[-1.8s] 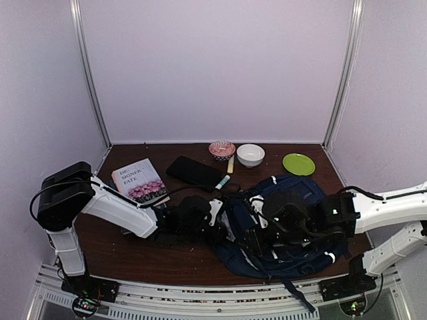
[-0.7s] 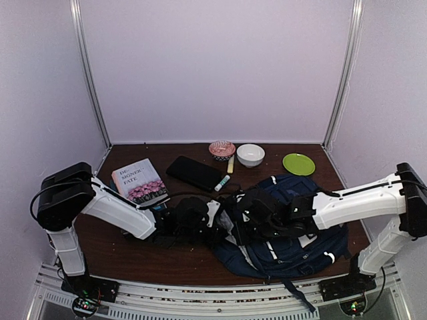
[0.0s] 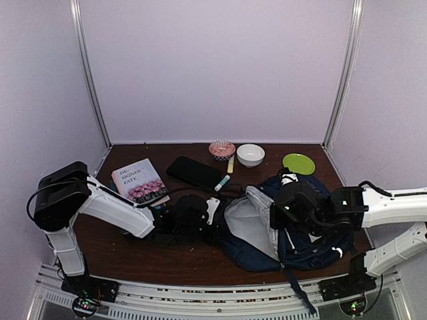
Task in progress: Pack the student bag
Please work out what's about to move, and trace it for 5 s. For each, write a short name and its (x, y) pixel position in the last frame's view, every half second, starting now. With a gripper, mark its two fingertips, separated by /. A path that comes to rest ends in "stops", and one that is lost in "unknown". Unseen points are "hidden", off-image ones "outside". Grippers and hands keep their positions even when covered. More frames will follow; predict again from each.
left gripper: (223, 233)/(222, 237) (226, 225)/(225, 229) (229, 216)/(227, 219) (233, 207)/(233, 210) (255, 207)/(254, 210) (261, 203)/(261, 208) (267, 202)/(266, 207) (268, 203)/(267, 209) (267, 206)/(266, 210) (262, 211)/(261, 215) (235, 209)/(234, 212)
right gripper: (272, 222)/(276, 226) (271, 224)/(274, 228) (270, 233)/(274, 237) (268, 226)/(272, 230) (268, 224)/(272, 228) (266, 211)/(268, 216) (264, 207)/(266, 212) (264, 201)/(266, 205) (261, 206)/(263, 210) (271, 203)/(273, 207) (274, 206)/(278, 209)

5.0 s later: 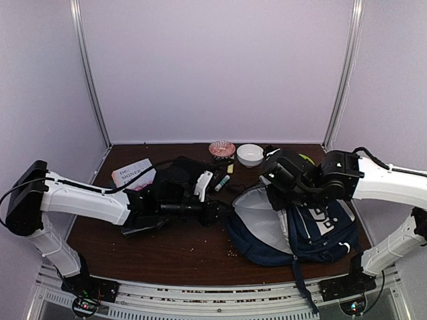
left gripper: (234, 209)/(234, 212) (161, 175)/(159, 183) (132, 197)/(129, 204) (133, 194)/(134, 197) (129, 179)/(144, 176) (151, 173)/(163, 174) (151, 181)/(159, 184) (141, 195)/(148, 199) (135, 205)/(140, 208) (117, 201)/(114, 207) (108, 204)/(105, 212)

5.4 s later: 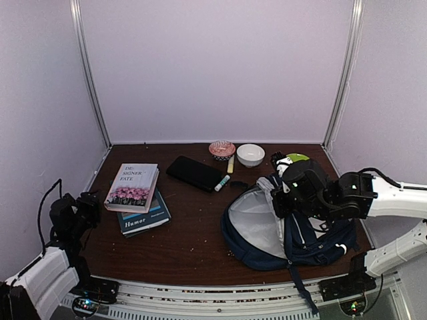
white book with pink flowers: (133, 187) (133, 187) (134, 185) (135, 185) (135, 185) (135, 183) (135, 181) (136, 163) (151, 181) (188, 207) (220, 214)
left gripper: (99, 191)/(99, 205) (107, 200)/(104, 210) (110, 200)/(106, 210) (111, 196)/(108, 206) (111, 195)/(108, 205) (112, 193)/(110, 202) (112, 192)/(110, 199) (107, 174)/(105, 180) (114, 182)/(112, 187) (146, 190)/(143, 196) (180, 194)/(177, 199)
right gripper: (276, 215)/(280, 218) (276, 215)/(280, 219) (275, 215)/(279, 219) (273, 215)/(277, 219) (273, 215)/(277, 219) (273, 215)/(277, 219) (272, 215)/(276, 219) (275, 213)/(279, 217) (284, 211)/(288, 214) (288, 213)/(292, 217) (289, 214)/(293, 217)

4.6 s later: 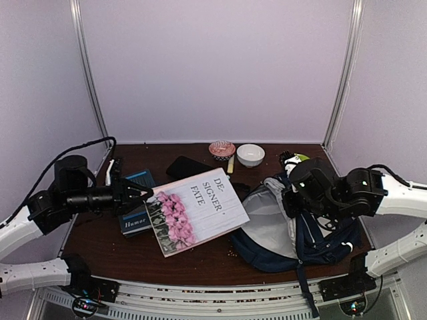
navy blue backpack: (295, 224) (296, 224) (295, 224) (294, 225) (293, 226) (294, 224) (301, 217) (299, 217) (294, 218) (290, 220) (284, 223)
white book with pink flowers: (196, 212) (226, 214) (250, 217) (265, 223) (267, 222) (275, 216) (285, 208) hidden hidden hidden hidden
left gripper: (153, 191)/(151, 197) (187, 195)/(184, 200) (214, 197)/(209, 203) (237, 206)/(229, 213) (241, 214)/(233, 221) (251, 208)/(243, 215) (262, 198)/(255, 205) (260, 200)/(254, 207) (253, 205)/(248, 212) (247, 210)/(243, 217) (238, 208)/(235, 215)
right gripper: (288, 214)/(292, 217) (290, 214)/(294, 217) (289, 215)/(293, 218) (283, 218)/(287, 222) (275, 219)/(279, 222) (276, 216)/(280, 219) (283, 204)/(287, 207) (267, 200)/(271, 204) (245, 200)/(248, 205) (225, 200)/(228, 205) (222, 200)/(225, 205)

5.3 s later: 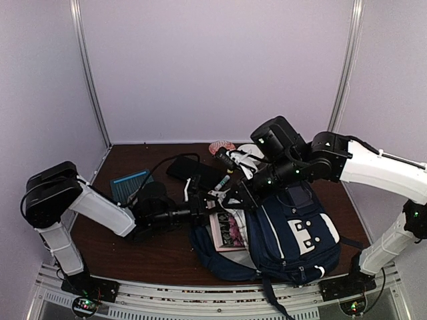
white book with pink flowers: (250, 225) (241, 228) (246, 229) (242, 229) (240, 229) (232, 230) (224, 225) (231, 227) (235, 228) (242, 228) (247, 229)
left gripper: (222, 205)/(220, 211) (218, 211)/(216, 216) (225, 215)/(222, 220) (221, 213)/(219, 218) (219, 210)/(217, 215) (211, 212)/(208, 217) (195, 202)/(193, 207) (179, 202)/(178, 206) (197, 219)/(195, 223) (210, 225)/(208, 229) (218, 226)/(216, 230)
right gripper: (221, 201)/(223, 207) (229, 208)/(232, 213) (230, 206)/(233, 211) (230, 205)/(233, 210) (230, 203)/(232, 208) (230, 202)/(233, 206) (231, 201)/(234, 205) (231, 201)/(234, 206) (230, 203)/(233, 208) (227, 205)/(230, 209) (226, 205)/(228, 209)

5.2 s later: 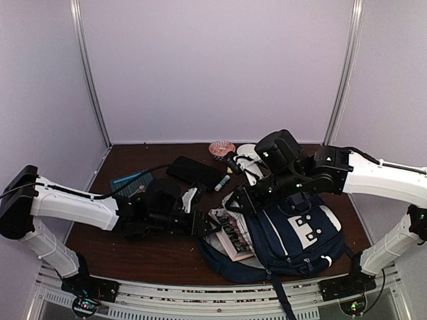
navy blue backpack: (273, 232) (273, 232) (274, 231) (274, 231) (274, 231) (271, 231) (258, 233) (255, 234) (250, 235) (249, 240) (250, 241)
white book with pink flowers: (250, 229) (246, 233) (245, 234) (245, 234) (245, 234) (241, 234) (221, 236) (217, 237) (213, 242) (212, 250) (213, 252)
left gripper: (222, 226)/(220, 230) (203, 203)/(200, 206) (210, 201)/(204, 204) (224, 221)/(219, 227) (232, 227)/(228, 235) (229, 225)/(225, 232) (213, 216)/(211, 222) (211, 216)/(209, 222) (211, 216)/(209, 223) (220, 227)/(217, 234) (233, 241)/(230, 247)
right gripper: (225, 205)/(228, 209) (231, 196)/(234, 201) (261, 170)/(265, 176) (283, 177)/(287, 187) (289, 184)/(294, 194) (297, 189)/(302, 199) (312, 204)/(316, 212) (310, 218)/(314, 227) (302, 196)/(305, 204) (301, 208)/(305, 217) (310, 233)/(315, 241)

